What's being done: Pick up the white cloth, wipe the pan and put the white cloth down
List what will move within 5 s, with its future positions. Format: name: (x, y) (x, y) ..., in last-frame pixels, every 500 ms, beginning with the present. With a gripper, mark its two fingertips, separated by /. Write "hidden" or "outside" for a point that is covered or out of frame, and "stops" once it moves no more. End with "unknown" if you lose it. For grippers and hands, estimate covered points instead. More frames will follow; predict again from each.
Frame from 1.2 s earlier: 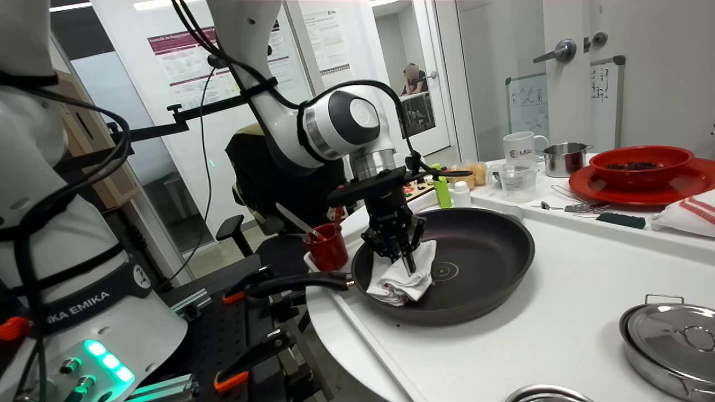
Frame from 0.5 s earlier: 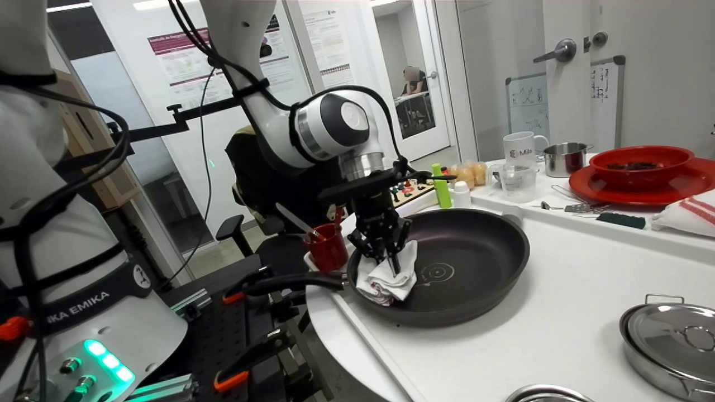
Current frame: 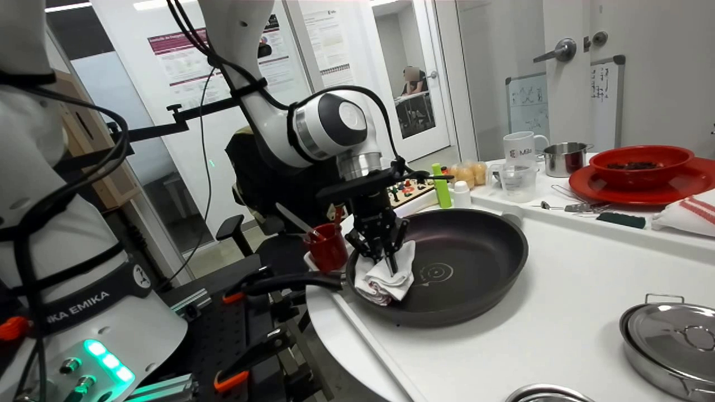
white cloth: (385, 274) (394, 267) (406, 261) (431, 257) (460, 257) (484, 266) (462, 275) (438, 281) (413, 277) (422, 265) (437, 253)
gripper: (394, 274)/(387, 275) (399, 264)/(393, 266) (412, 253)/(406, 255) (438, 251)/(431, 253) (468, 252)/(461, 253) (498, 261)/(491, 262) (480, 279)/(472, 280) (446, 283)/(438, 284) (421, 274)/(414, 275) (418, 259)/(411, 261) (447, 247)/(441, 248)

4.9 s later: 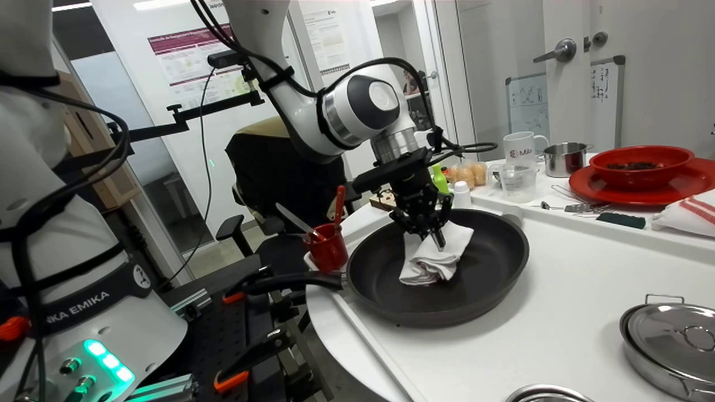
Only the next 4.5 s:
white cloth: (433, 254) (461, 248) (488, 205) (538, 161) (575, 175) (602, 205) (603, 230) (604, 254) (609, 259) (609, 258)
gripper: (442, 248)/(435, 249) (466, 244)/(459, 245) (490, 199)/(483, 199) (540, 151)/(532, 153) (574, 167)/(565, 168) (599, 201)/(589, 201) (600, 229)/(591, 228) (604, 251)/(593, 249) (627, 240)/(584, 234) (608, 206)/(555, 202)

